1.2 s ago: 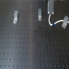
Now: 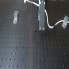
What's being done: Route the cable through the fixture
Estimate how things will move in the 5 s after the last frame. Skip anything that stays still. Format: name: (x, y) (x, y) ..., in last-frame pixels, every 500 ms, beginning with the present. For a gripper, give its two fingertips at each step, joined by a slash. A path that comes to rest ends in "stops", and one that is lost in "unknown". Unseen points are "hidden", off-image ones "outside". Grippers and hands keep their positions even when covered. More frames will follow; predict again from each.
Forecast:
white cable with blue tape: (48, 18) (48, 19) (48, 18) (51, 18) (53, 17) (53, 15) (52, 15) (51, 16) (46, 14) (46, 16) (45, 17)
robot gripper: (41, 7)/(43, 8) (41, 9)/(43, 10) (41, 7)/(43, 8) outside outside outside outside (40, 1)/(42, 1) (36, 2)/(38, 3) (35, 6)/(37, 6) (35, 8)/(37, 9)

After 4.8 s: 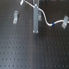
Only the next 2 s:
robot gripper: (35, 8)/(37, 9) (34, 9)/(36, 10) (32, 13)/(34, 13) (32, 14)/(34, 14) (32, 15)/(34, 15)

